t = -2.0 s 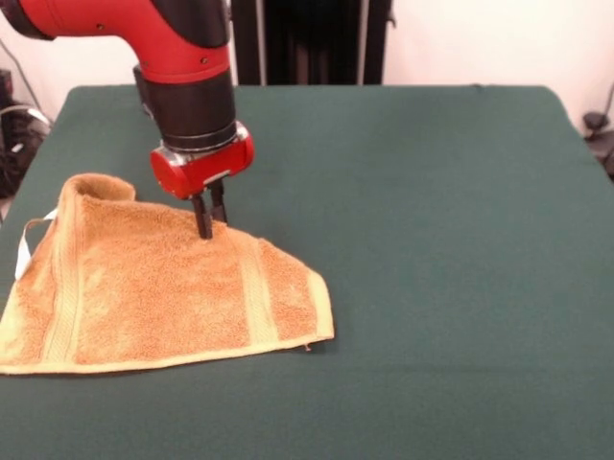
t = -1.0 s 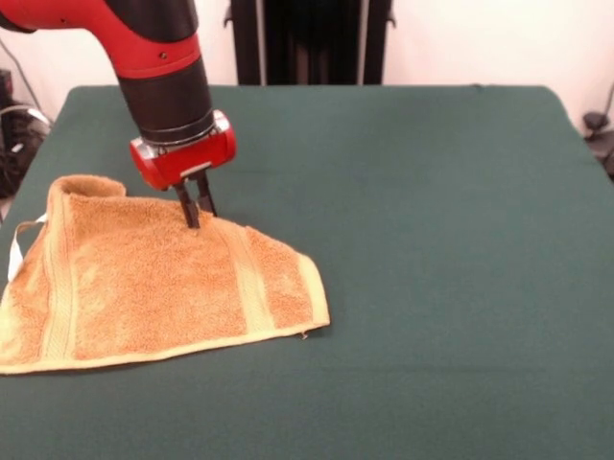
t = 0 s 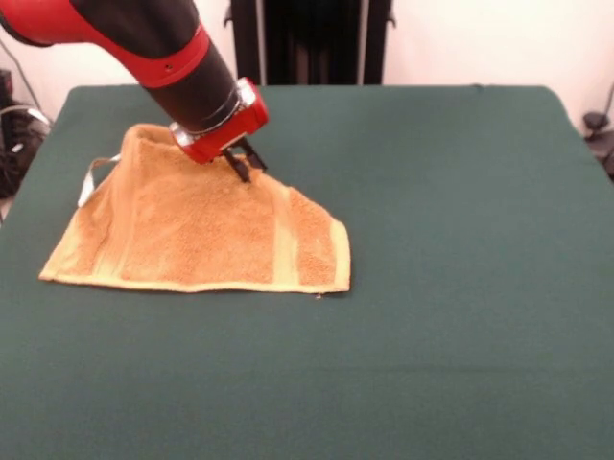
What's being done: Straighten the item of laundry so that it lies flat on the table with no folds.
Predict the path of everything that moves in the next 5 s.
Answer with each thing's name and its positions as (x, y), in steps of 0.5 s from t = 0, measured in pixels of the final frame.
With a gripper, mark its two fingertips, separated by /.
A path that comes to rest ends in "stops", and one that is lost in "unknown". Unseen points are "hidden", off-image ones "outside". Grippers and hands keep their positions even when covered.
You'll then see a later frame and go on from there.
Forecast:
orange towel: (197, 222) (228, 206) (258, 188) (276, 176) (276, 189) (275, 193) (275, 193) (275, 194) (269, 199) (240, 217) (226, 232)
gripper: (259, 173)/(259, 173) (293, 160)/(293, 160) (318, 130)/(318, 130) (319, 99)/(319, 99) (310, 155)/(310, 155) (311, 167)/(311, 167) (310, 167)/(310, 167) (308, 169)/(308, 169) (291, 180)/(291, 180) (264, 200)/(249, 214) (255, 211)/(230, 233)

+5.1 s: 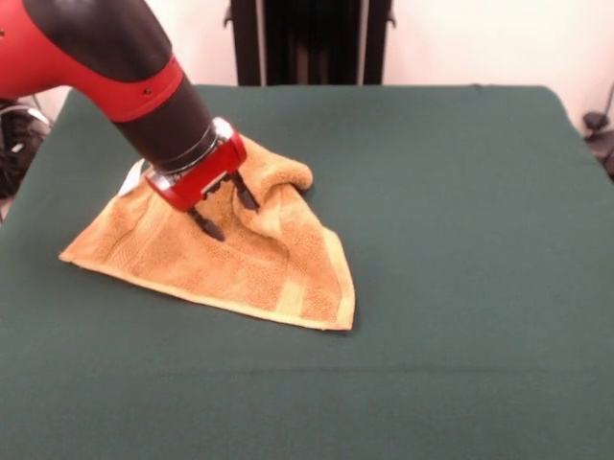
orange towel: (224, 235) (201, 240) (172, 247) (178, 252) stops
gripper: (254, 212)/(228, 234) (227, 215)/(198, 236) (148, 191)/(110, 203) (153, 131)/(112, 139) (174, 102)/(133, 109) (181, 92)/(140, 95) (158, 68)/(117, 60) (121, 57)/(84, 45) (79, 64)/(44, 50) (71, 72)/(40, 56) (99, 70)/(83, 53)

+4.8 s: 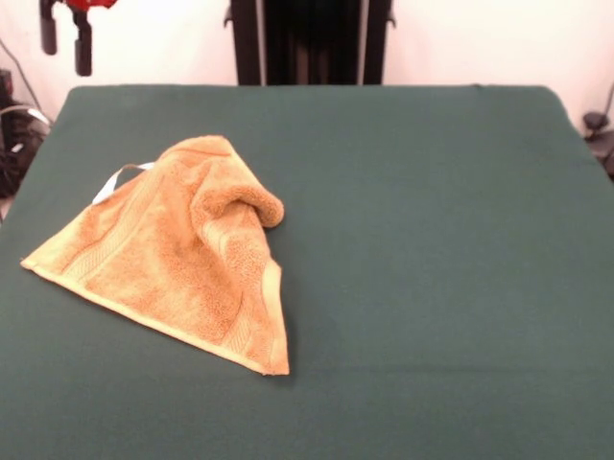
gripper: (80, 72)/(56, 55) (126, 66)/(118, 50) (117, 69)/(118, 54) (140, 82)/(141, 67) (196, 100)/(195, 84) (232, 120)/(229, 104) (241, 148)/(236, 132) (262, 162)/(255, 147) (274, 175)/(266, 161) (250, 182)/(242, 166) (225, 186)/(217, 169)

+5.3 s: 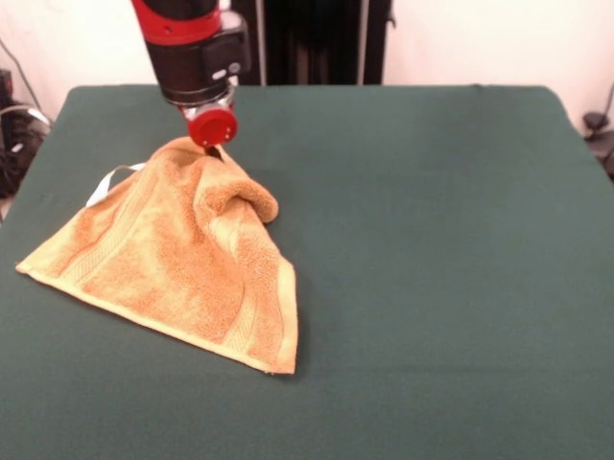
orange towel: (178, 255) (179, 255) (179, 255) (178, 255) (178, 255) (178, 255) (178, 255) (178, 255) (178, 255) (175, 252) (168, 246)
gripper: (219, 181)/(211, 163) (192, 156)/(192, 156) (165, 153)/(165, 153) (163, 151)/(163, 151) (169, 159)/(165, 142) (174, 149)/(171, 134) (211, 149)/(208, 135) (263, 152)/(253, 138) (270, 165)/(258, 152) (226, 190)/(216, 175) (205, 201)/(197, 186)

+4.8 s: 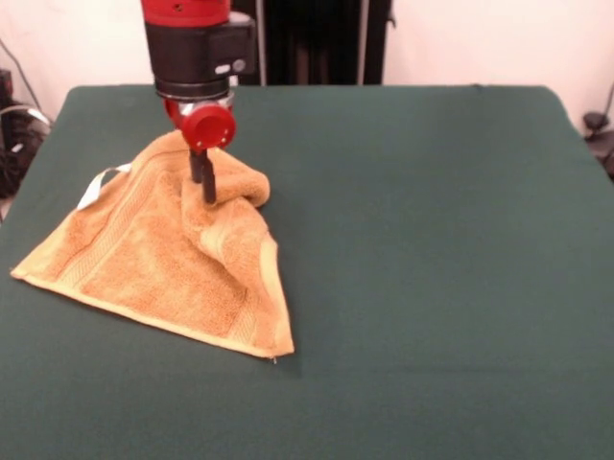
orange towel: (169, 247) (168, 244) (169, 244) (168, 243) (163, 243) (162, 242) (164, 243) (178, 245) (191, 246) (192, 244) (206, 242)
gripper: (206, 198)/(198, 183) (207, 203)/(199, 187) (206, 200)/(197, 185) (199, 190)/(199, 190) (191, 199)/(191, 199) (190, 201)/(190, 201) (192, 201)/(192, 201) (215, 199)/(215, 199) (240, 195)/(240, 195) (241, 196)/(241, 196) (248, 195)/(248, 195)

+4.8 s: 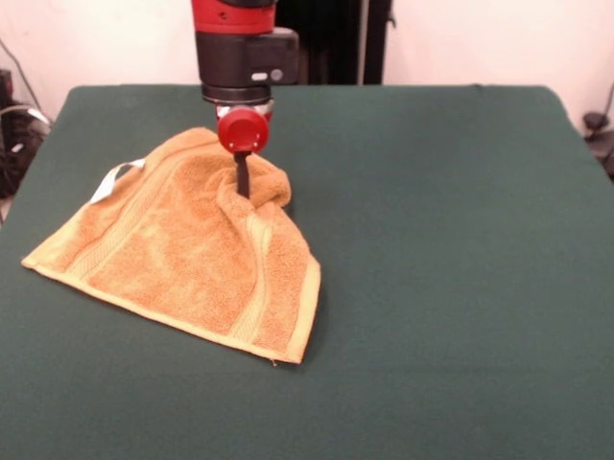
orange towel: (193, 244) (225, 239) (251, 229) (260, 223) (267, 215) (276, 210) (285, 207) stops
gripper: (243, 196)/(243, 196) (280, 189)/(280, 189) (316, 177)/(316, 177) (319, 172)/(319, 172) (327, 160)/(327, 160) (344, 145)/(344, 145) (347, 139)/(347, 139) (337, 139)/(337, 139) (343, 139)/(343, 139) (338, 133)/(338, 133) (321, 139)/(326, 125)

